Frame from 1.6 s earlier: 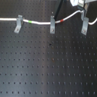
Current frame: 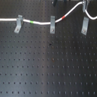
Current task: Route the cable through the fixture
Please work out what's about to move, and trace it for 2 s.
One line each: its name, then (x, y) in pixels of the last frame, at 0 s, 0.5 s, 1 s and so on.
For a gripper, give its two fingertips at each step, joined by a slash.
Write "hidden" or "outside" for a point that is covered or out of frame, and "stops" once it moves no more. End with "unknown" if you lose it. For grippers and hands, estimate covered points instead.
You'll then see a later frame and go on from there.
white cable: (54, 22) (52, 23) (51, 23) stops
robot gripper: (84, 12)/(85, 11) (82, 15)/(83, 14) (80, 17)/(82, 16) (81, 18)/(82, 17) (82, 19)/(83, 18)

